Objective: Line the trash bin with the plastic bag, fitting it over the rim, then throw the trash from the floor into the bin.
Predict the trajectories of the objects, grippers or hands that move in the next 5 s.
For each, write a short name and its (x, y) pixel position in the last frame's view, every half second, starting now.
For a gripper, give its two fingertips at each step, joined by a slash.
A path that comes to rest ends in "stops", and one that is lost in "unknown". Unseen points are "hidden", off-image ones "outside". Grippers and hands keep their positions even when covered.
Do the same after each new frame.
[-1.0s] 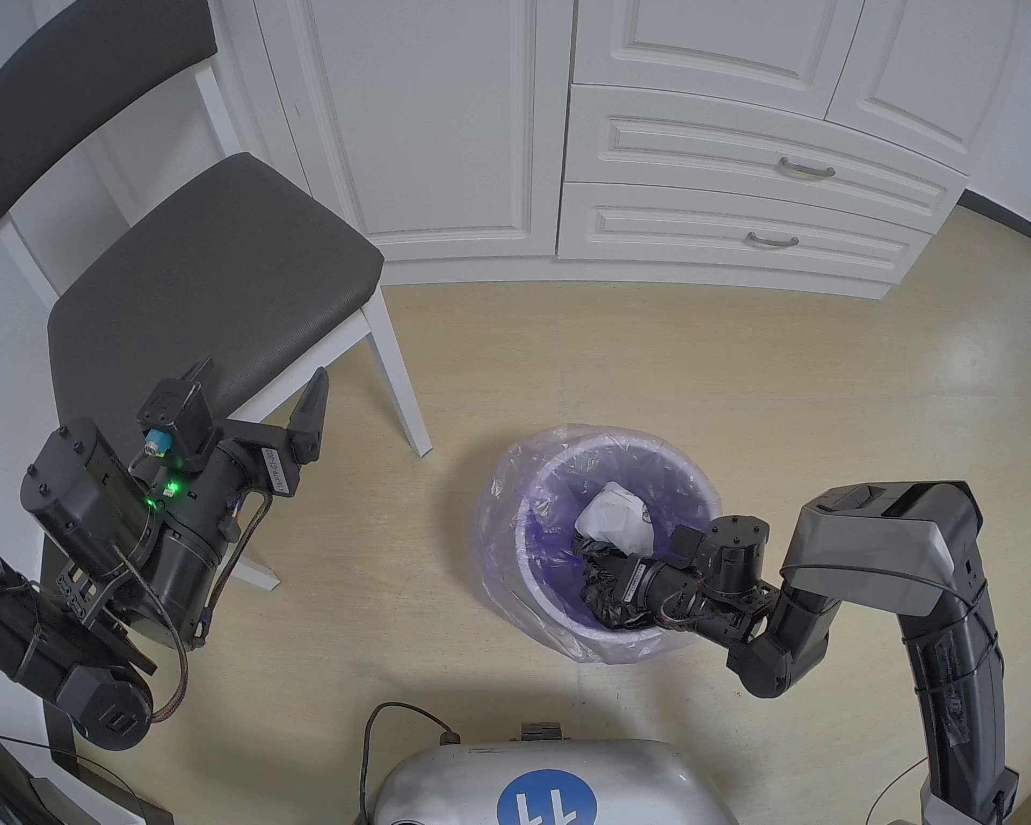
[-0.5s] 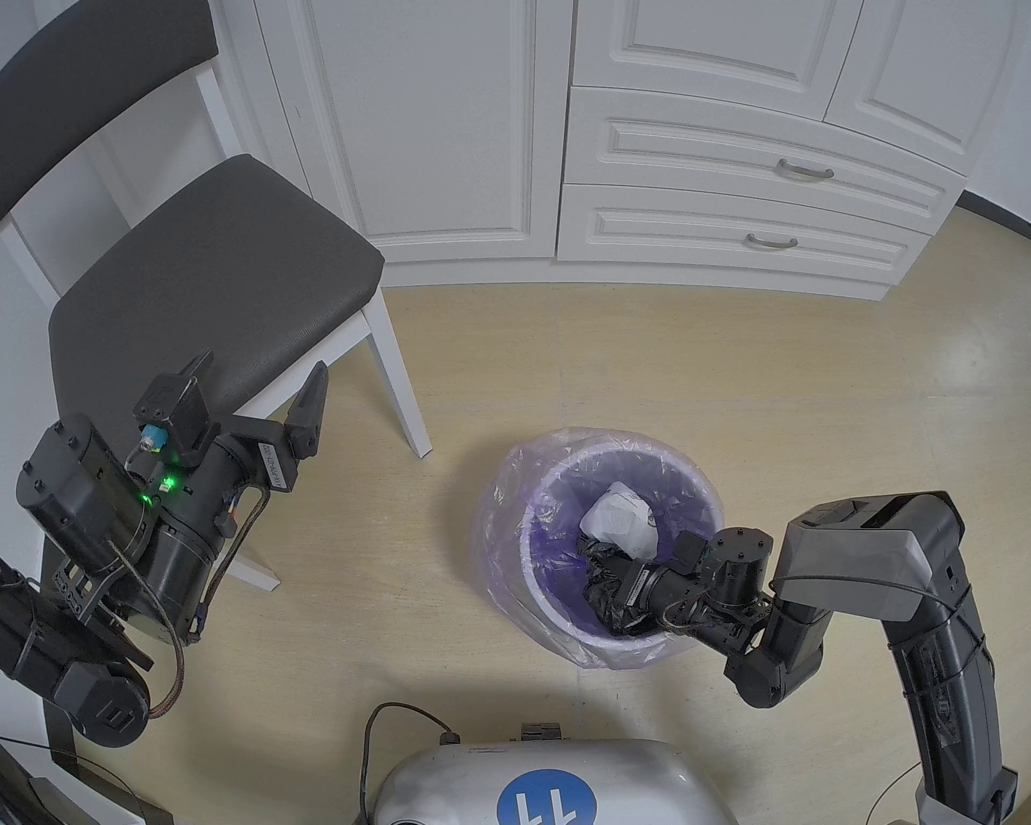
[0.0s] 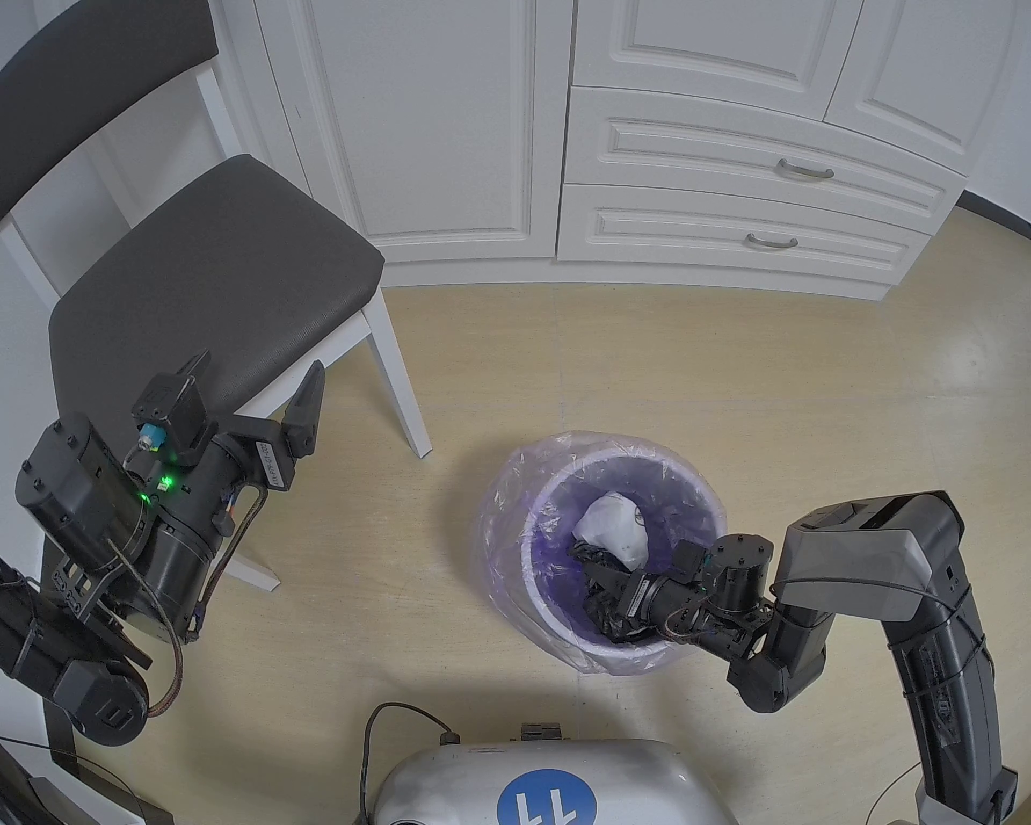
translucent purple plastic bag: (603, 551) (598, 540) (593, 527) (594, 520) (595, 521) (600, 525) (607, 531) stops
crumpled white wrapper: (612, 530) (596, 522) (590, 512) (593, 519) (593, 520) (595, 521) (596, 523) (598, 525) stops
crumpled black plastic: (611, 595) (604, 588) (600, 575) (601, 575) (602, 575) (604, 576) stops
robot's left gripper: (211, 361)/(318, 373) (209, 360)/(316, 371) (213, 364)/(320, 376) (244, 391)/(351, 409) (369, 458)/(472, 480) (292, 383)/(410, 405) (60, 309)/(152, 300) outside outside outside/(39, 668) (3, 674)/(79, 701)
robot's right gripper: (586, 569)/(614, 573) (576, 561)/(623, 569) (582, 520)/(629, 530) (626, 454)/(673, 465) (682, 428)/(736, 440) (818, 389)/(883, 405) (1022, 410)/outside outside outside (1001, 660)/outside (982, 678)/outside

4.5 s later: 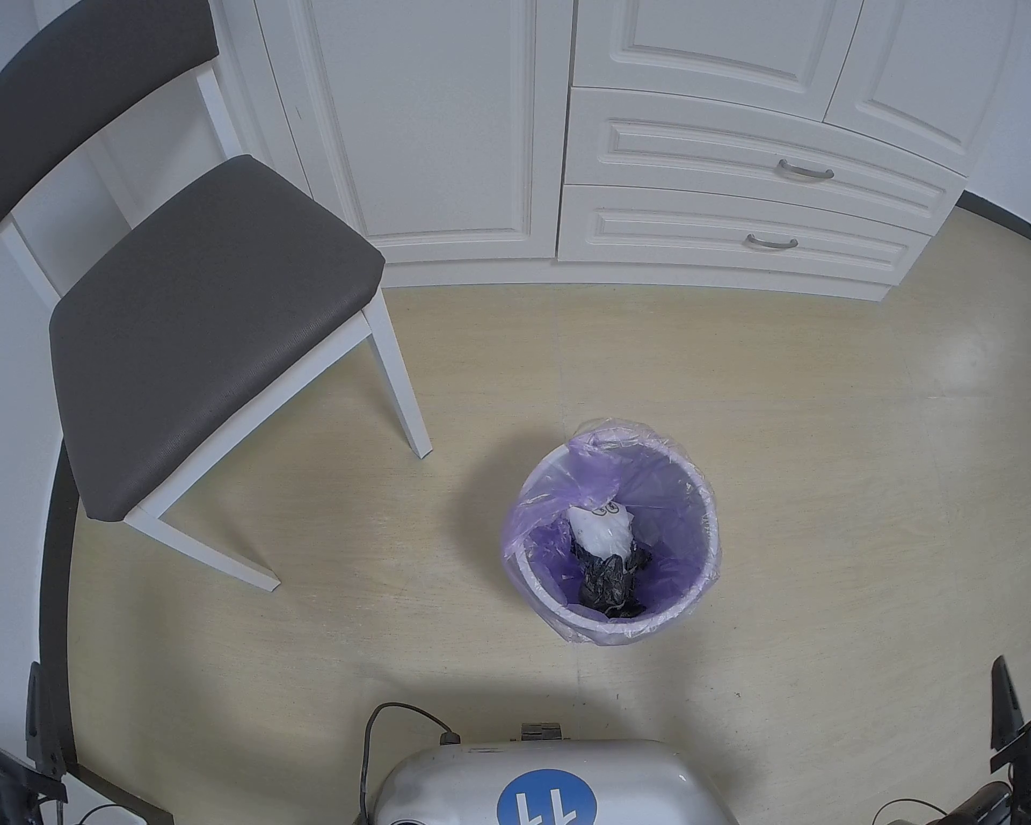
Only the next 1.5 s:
robot's left gripper: outside/(39, 668) (3, 674)/(79, 701) outside/(73, 698) (45, 690)/(123, 734)
robot's right gripper: (1001, 660)/outside (982, 678)/outside (968, 693)/(1020, 656) (965, 696)/(1019, 663)

